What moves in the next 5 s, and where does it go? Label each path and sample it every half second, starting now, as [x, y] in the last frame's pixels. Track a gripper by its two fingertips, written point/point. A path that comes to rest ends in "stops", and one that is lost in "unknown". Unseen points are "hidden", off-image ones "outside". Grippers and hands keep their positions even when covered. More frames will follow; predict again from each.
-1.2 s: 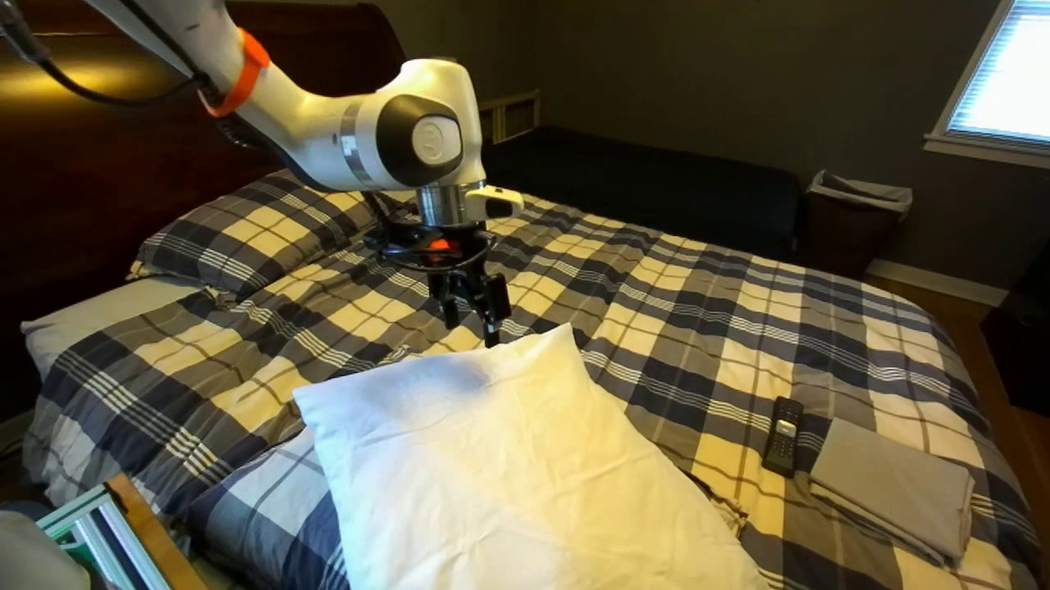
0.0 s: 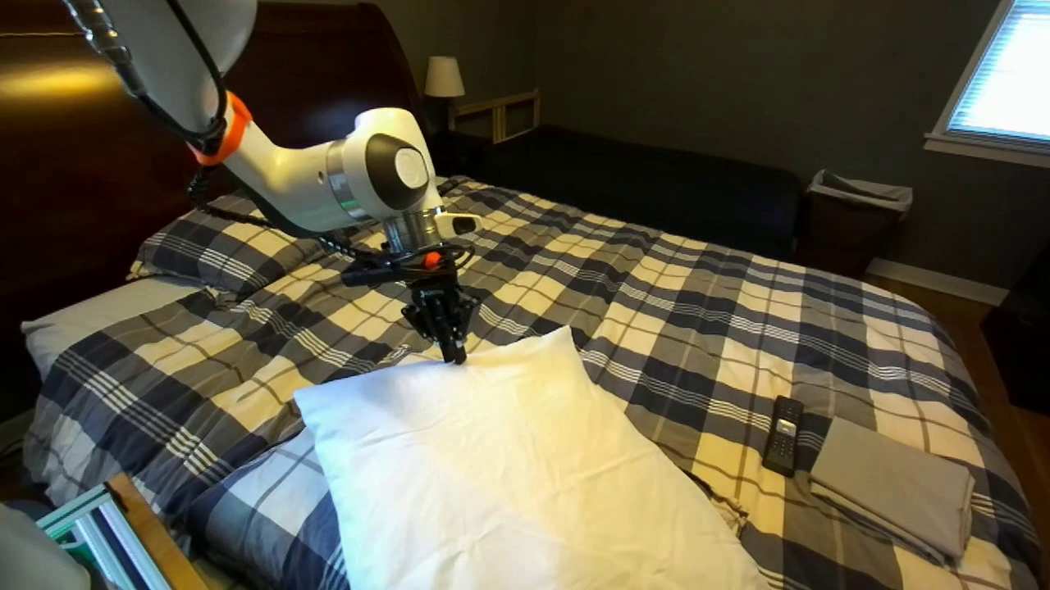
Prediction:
white pillow: [510, 488] [510, 488] [510, 488] [510, 488] [513, 488] [520, 486] [523, 483] [516, 477] [513, 475] [503, 472] [488, 463]
gripper: [464, 360]/[453, 361] [449, 344]/[447, 345] [462, 344]/[435, 346] [466, 353]/[435, 357] [478, 370]/[459, 375] [478, 365]/[473, 367] [478, 350]/[474, 351] [466, 339]/[461, 341] [463, 338]/[458, 340] [449, 329]/[444, 331] [421, 311]/[416, 315]

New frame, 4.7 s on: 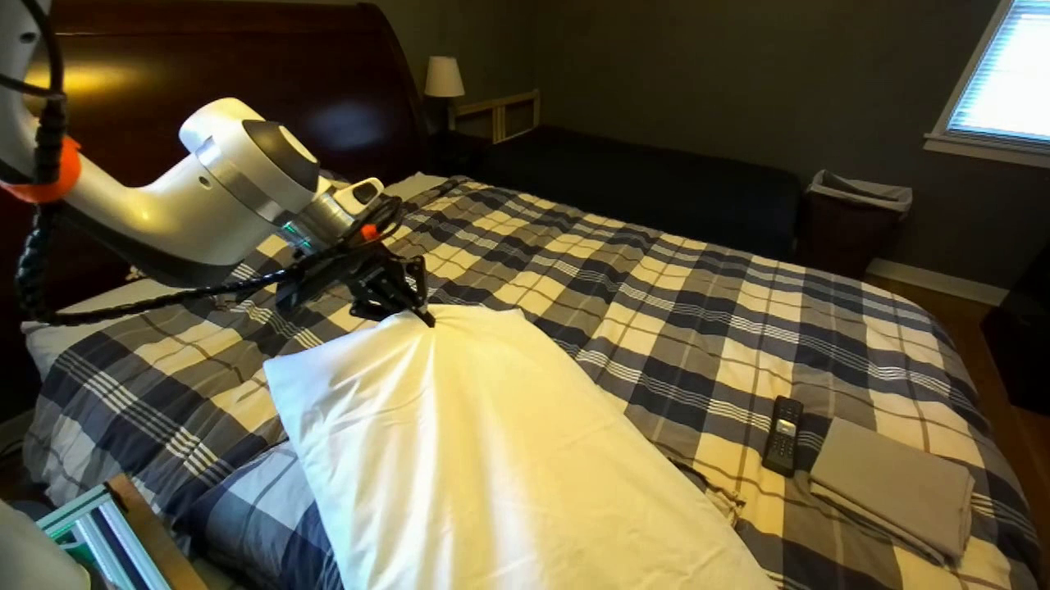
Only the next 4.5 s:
white pillow: [495, 469] [481, 458] [462, 451] [442, 448] [427, 455] [407, 460] [410, 466] [425, 474] [441, 483] [445, 485]
gripper: [433, 323]/[428, 326] [413, 293]/[408, 298] [376, 276]/[372, 281] [355, 285]/[350, 289] [345, 298]/[341, 302] [307, 315]/[301, 319] [312, 290]/[279, 310] [348, 262]/[282, 295] [403, 257]/[333, 288] [443, 252]/[370, 275]

